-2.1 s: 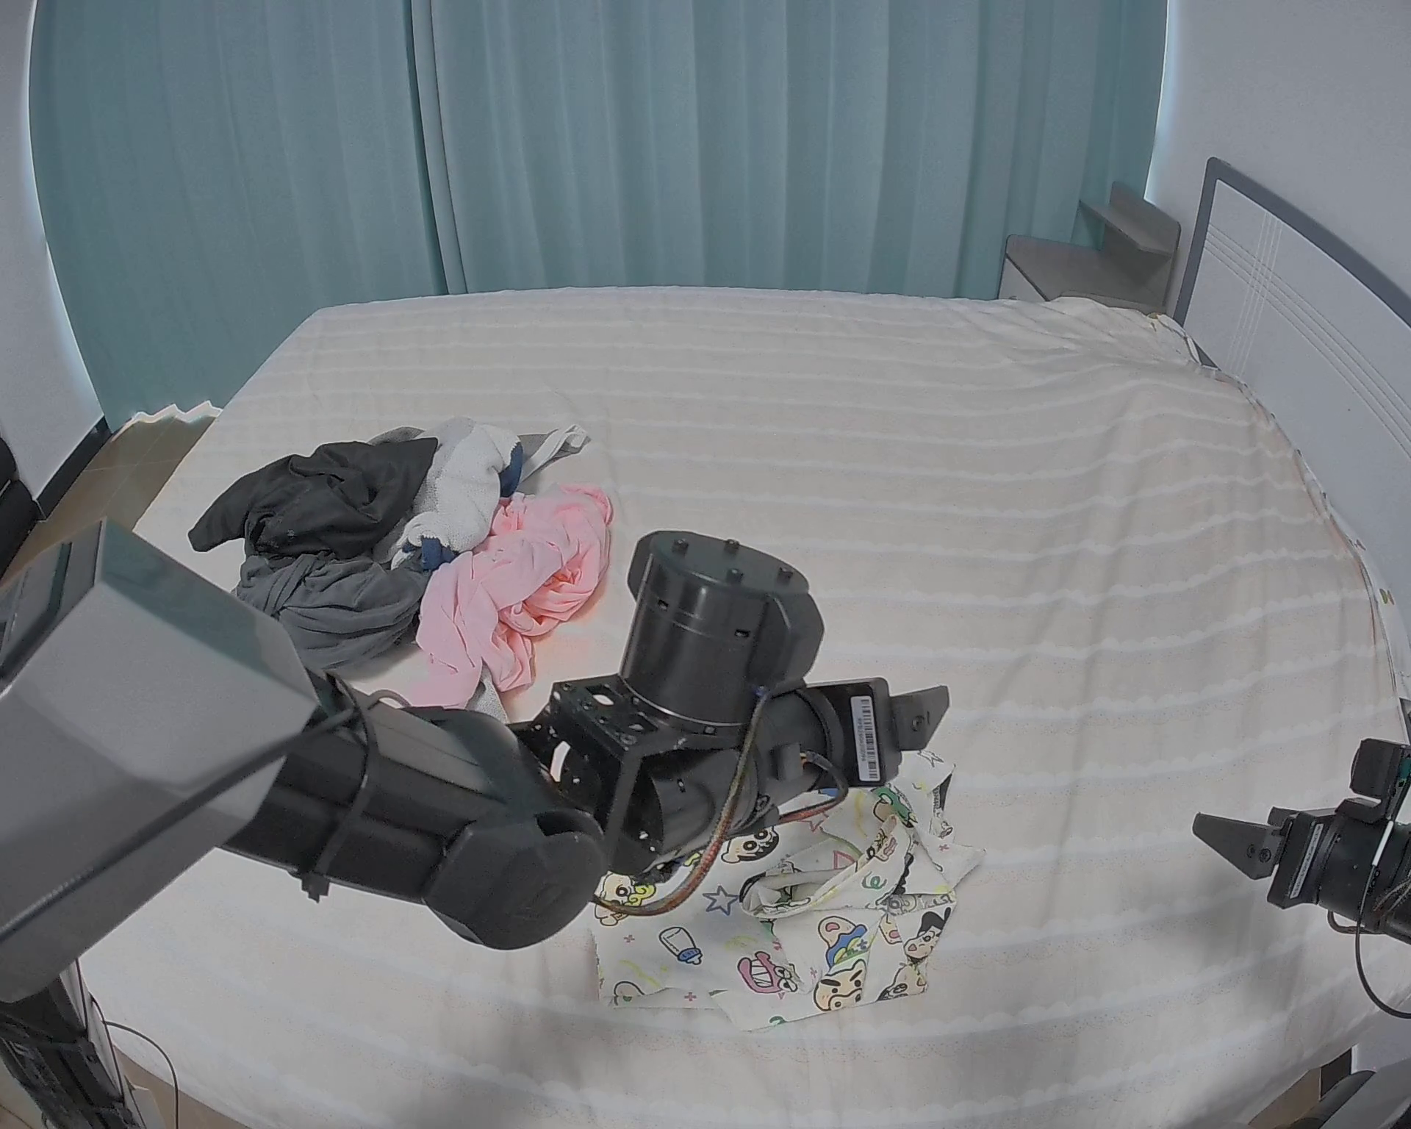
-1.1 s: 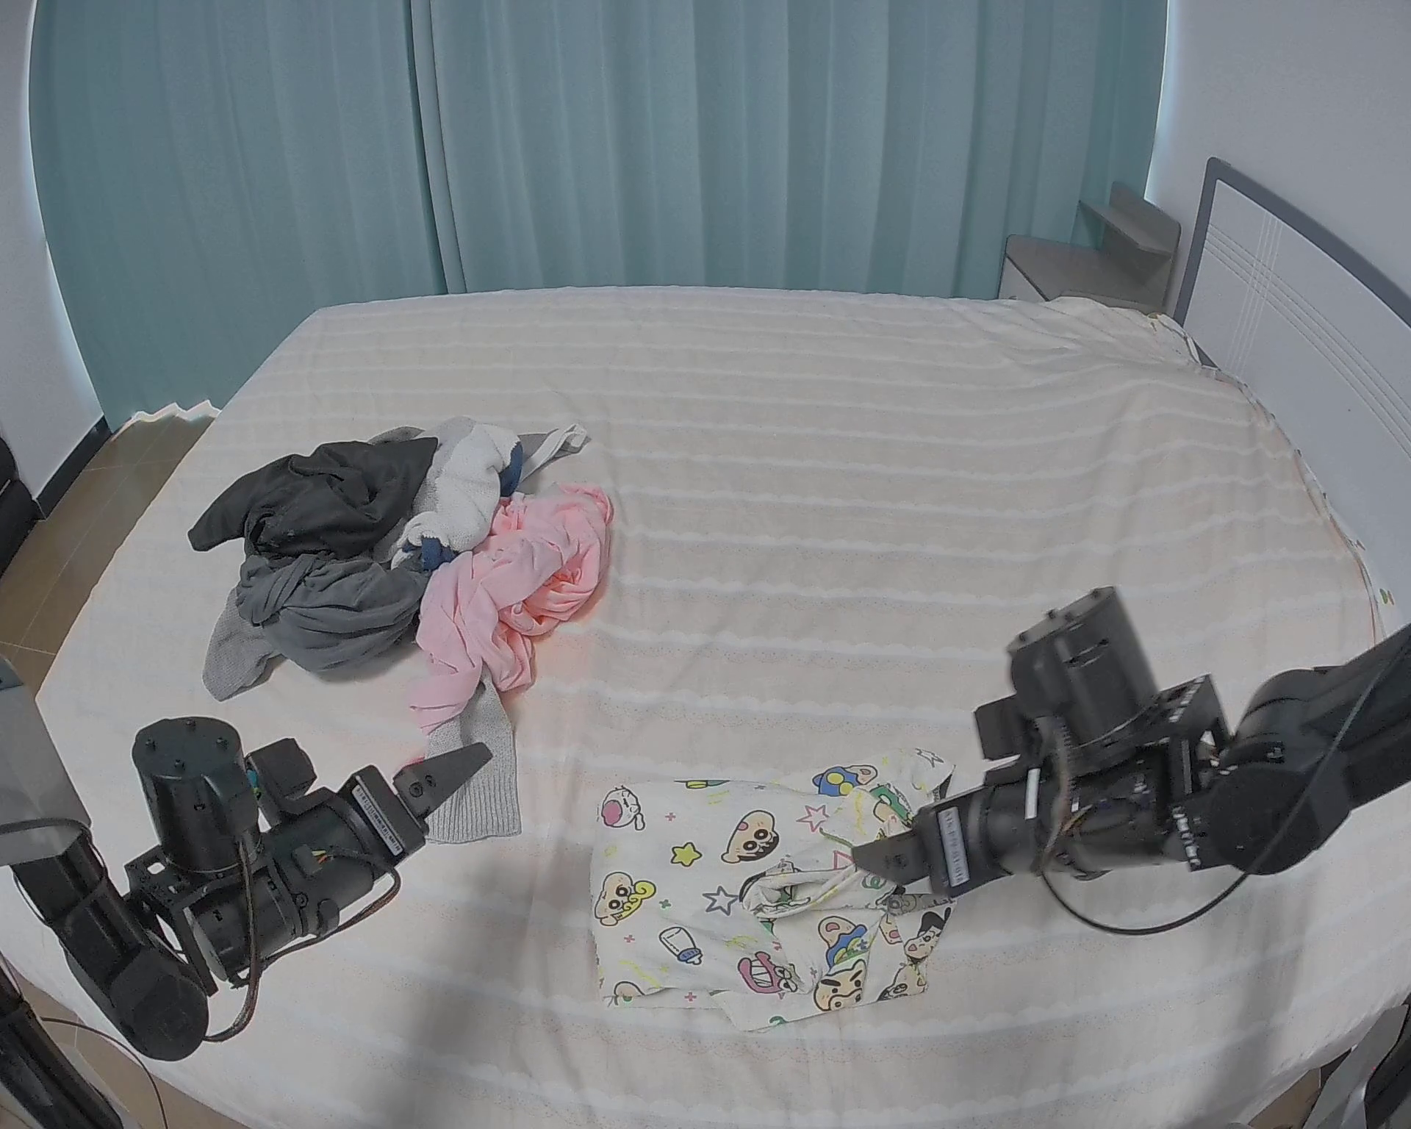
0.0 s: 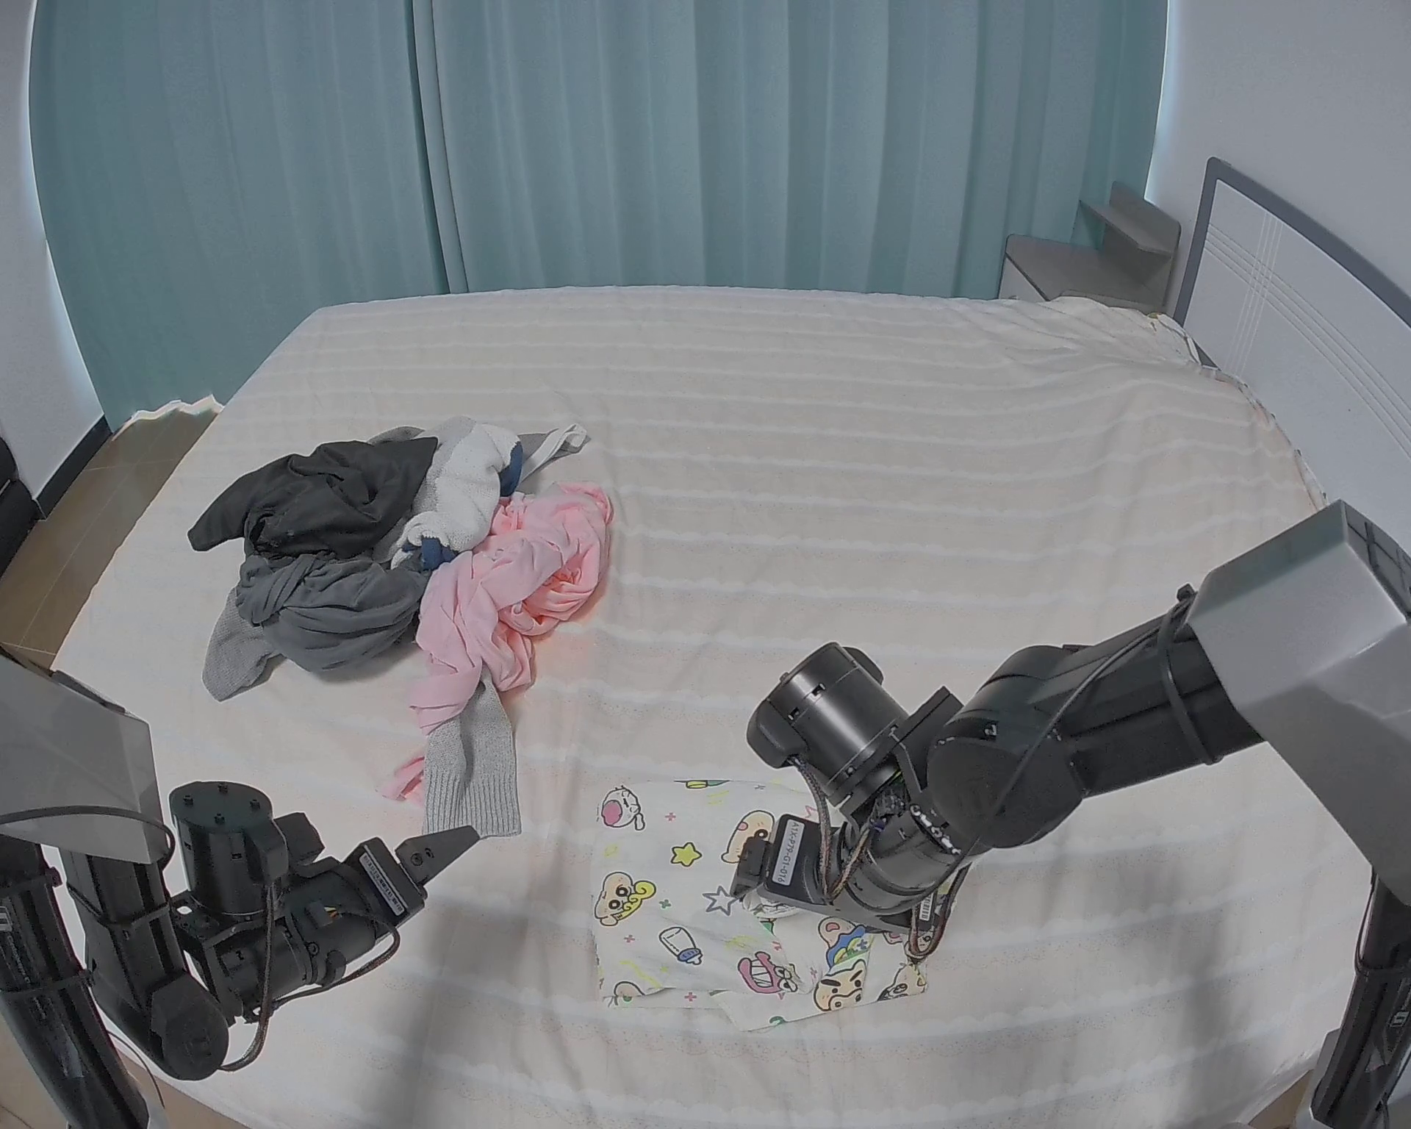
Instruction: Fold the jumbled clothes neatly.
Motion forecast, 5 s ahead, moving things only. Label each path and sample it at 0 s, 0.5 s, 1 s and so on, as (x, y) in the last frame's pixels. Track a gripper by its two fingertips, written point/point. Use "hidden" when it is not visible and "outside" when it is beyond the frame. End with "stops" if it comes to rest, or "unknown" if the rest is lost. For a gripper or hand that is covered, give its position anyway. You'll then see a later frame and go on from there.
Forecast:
robot's right gripper: (734, 878)/(859, 915) (759, 864)/(852, 897) (840, 907)/(846, 909) (919, 934)/(925, 935) (981, 912)/(986, 912) (964, 912)/(1025, 915) (969, 857)/(1073, 871) (960, 786)/(1061, 811) (895, 764)/(987, 803) (902, 772)/(974, 807) (943, 785)/(948, 787)

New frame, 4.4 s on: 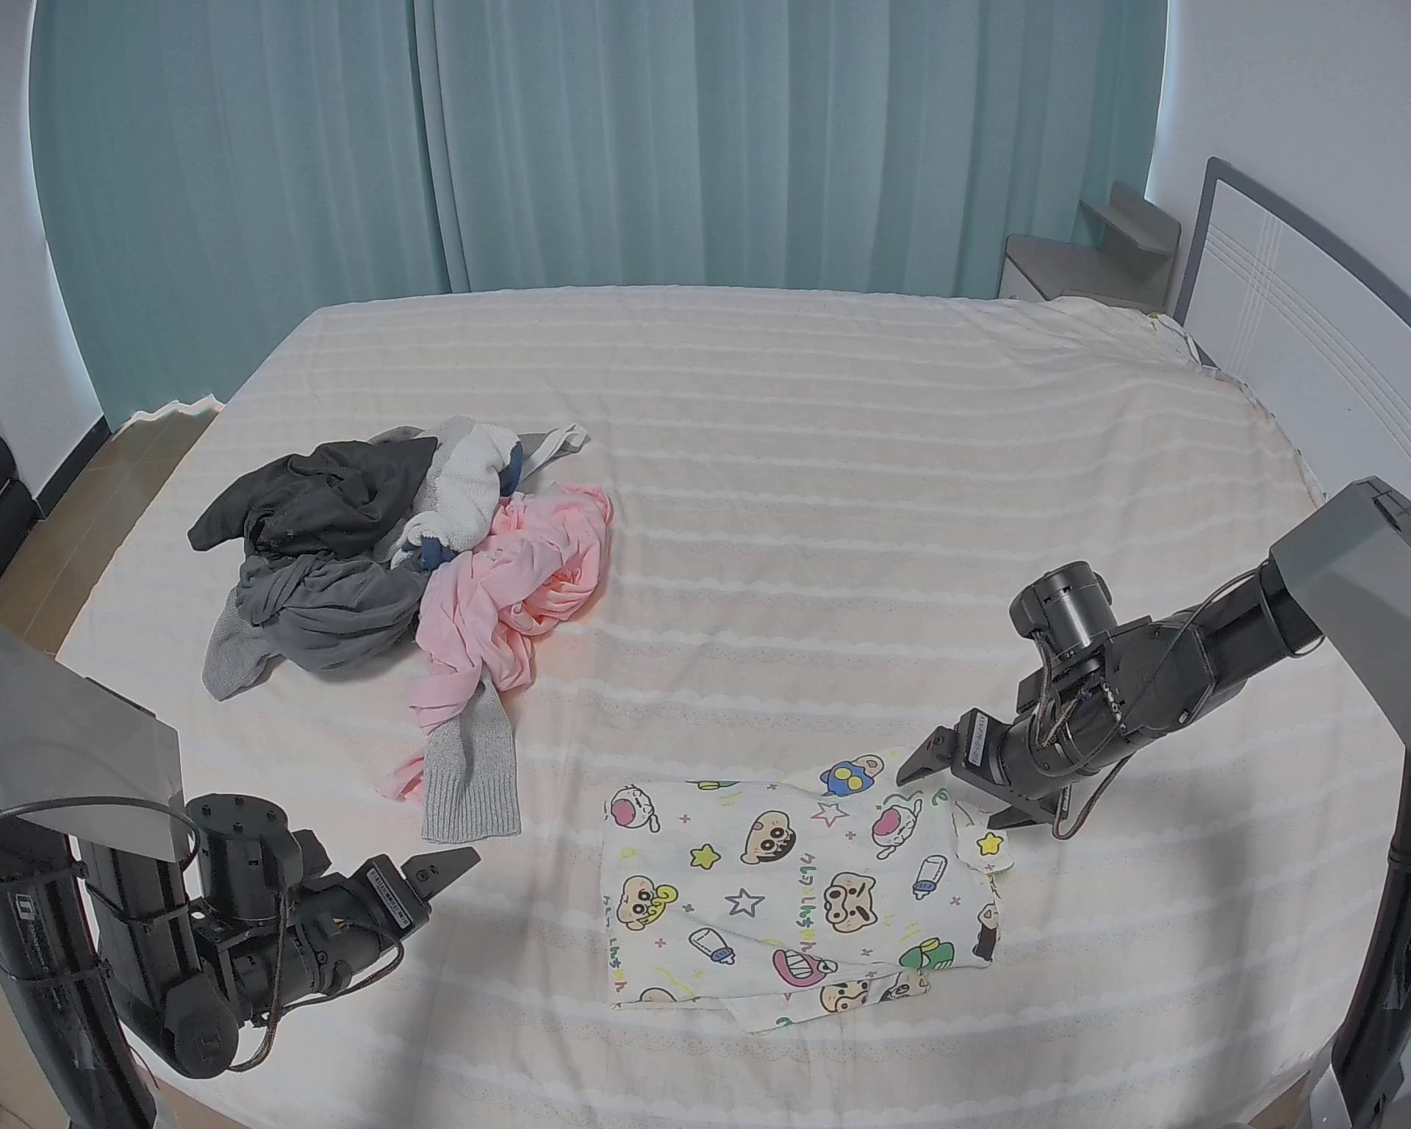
robot's left gripper: (407, 907)/(469, 854) (408, 909)/(470, 857) (408, 909)/(470, 857) (408, 909)/(470, 857) (408, 910)/(471, 858) (409, 912)/(472, 860) (409, 912)/(471, 861) (428, 916)/(494, 868) (499, 857)/(578, 826) (595, 868)/(681, 860) (621, 880)/(707, 875)
robot's right gripper: (898, 769)/(985, 811) (940, 791)/(945, 793) (970, 743)/(975, 744) (977, 776)/(982, 778) (936, 772)/(941, 773) (921, 786)/(926, 787) (988, 786)/(992, 787) (1071, 733)/(1075, 735) (1234, 744)/(1237, 746) (1306, 761)/(1307, 763) (1307, 759)/(1309, 761)

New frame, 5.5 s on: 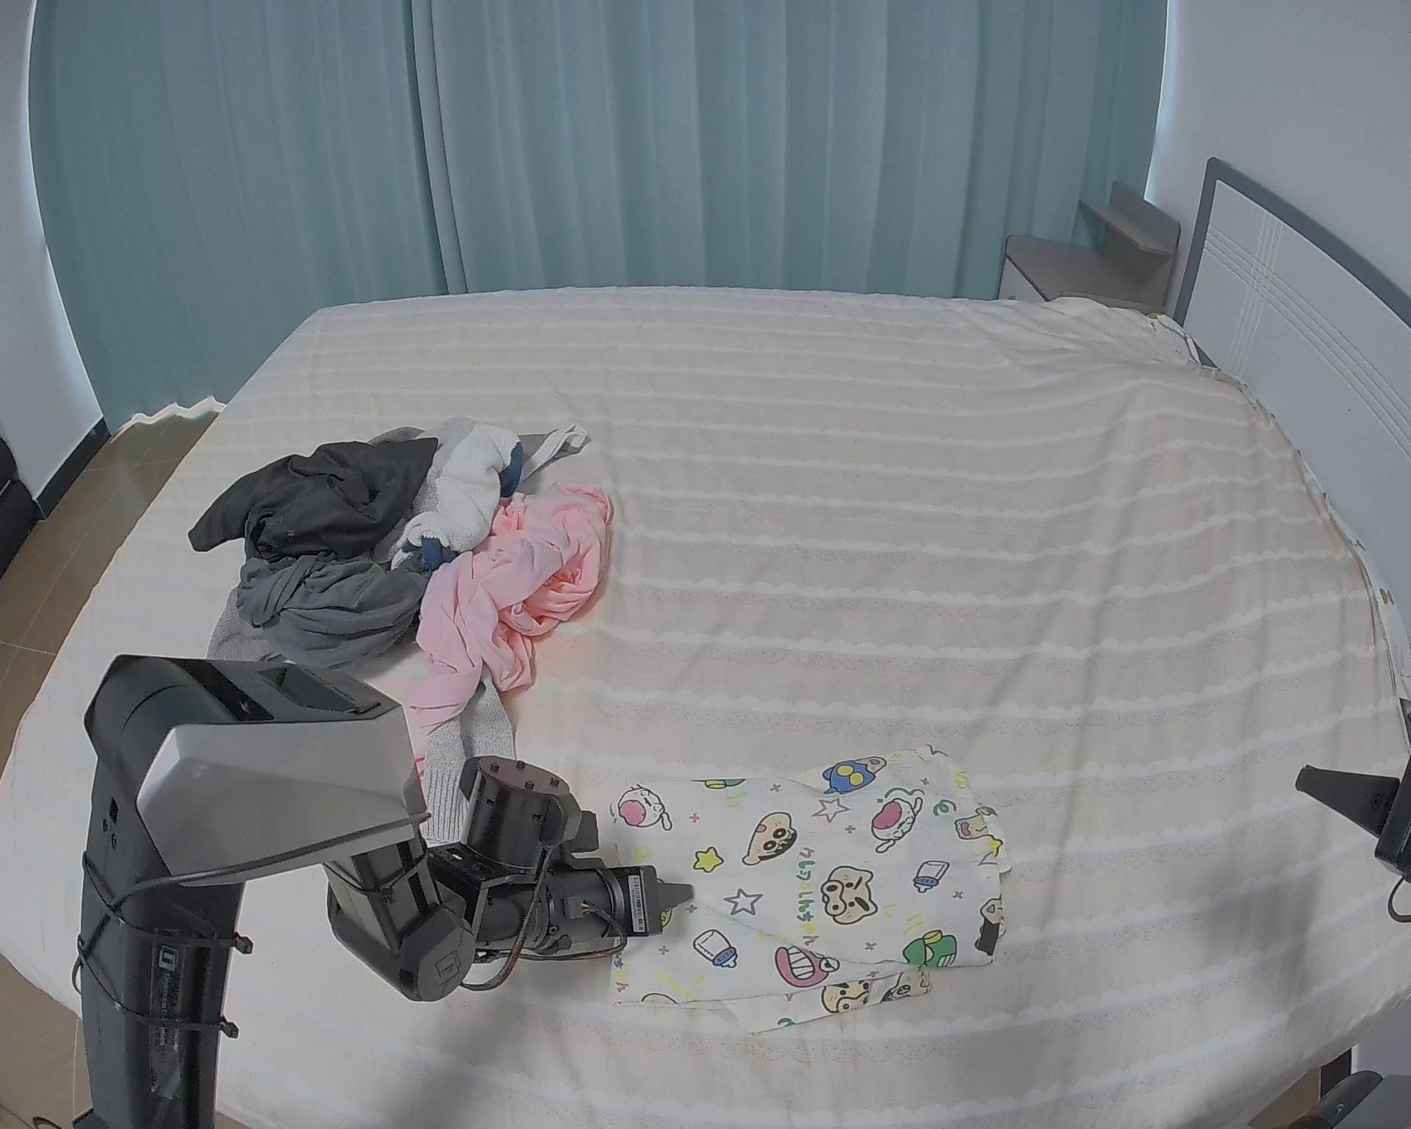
white cartoon-print garment: (807, 884) (712, 874) (617, 864) (483, 851) (396, 868) (383, 875) stops
robot's left gripper: (661, 887)/(687, 885) (644, 897)/(651, 897) (525, 868)/(532, 866) (343, 850)/(348, 847) (261, 901)/(265, 898) (210, 915)/(247, 876) (183, 792)/(221, 766) (333, 815)/(366, 863) (316, 1010)/(356, 1128) (141, 968)/(216, 1022) (36, 948)/(99, 948)
robot's right gripper: (1306, 760)/(1308, 762) (1295, 768)/(1297, 770) (1291, 767)/(1293, 769) (1290, 769)/(1292, 771) (1290, 769)/(1292, 771) (1290, 777)/(1292, 779) (1308, 819)/(1310, 820) (1347, 911)/(1349, 910) (1350, 953)/(1353, 951) (1354, 933)/(1357, 930) (1363, 925)/(1367, 922)

